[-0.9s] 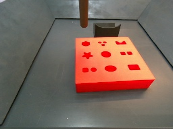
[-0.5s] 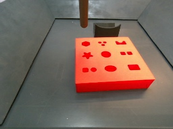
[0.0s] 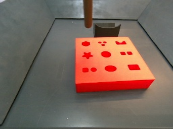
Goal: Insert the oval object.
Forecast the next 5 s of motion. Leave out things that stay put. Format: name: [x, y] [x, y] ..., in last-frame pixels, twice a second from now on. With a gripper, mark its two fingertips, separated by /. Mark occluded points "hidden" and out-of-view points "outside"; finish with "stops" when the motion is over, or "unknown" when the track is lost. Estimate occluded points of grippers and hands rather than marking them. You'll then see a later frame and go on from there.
brown oval peg: [88, 8] [94, 8] [89, 9] [90, 12] [101, 15] [114, 17] [112, 23] [101, 25] [96, 22] [99, 22] [108, 23]
gripper: outside outside outside outside outside outside [115, 4]/outside [101, 11]/[95, 3] [90, 7]/outside [89, 7]/outside [107, 7]/[106, 1]

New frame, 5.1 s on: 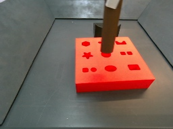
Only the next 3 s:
brown oval peg: [111, 23] [113, 29] [116, 30] [122, 34] [117, 46] [116, 44] [115, 49]
gripper: [110, 7]/[108, 2] [112, 12]/[109, 6] [117, 15]/[112, 9] [124, 18]/[119, 11] [119, 39]/[115, 31] [117, 38]/[113, 30] [115, 45]/[112, 36]

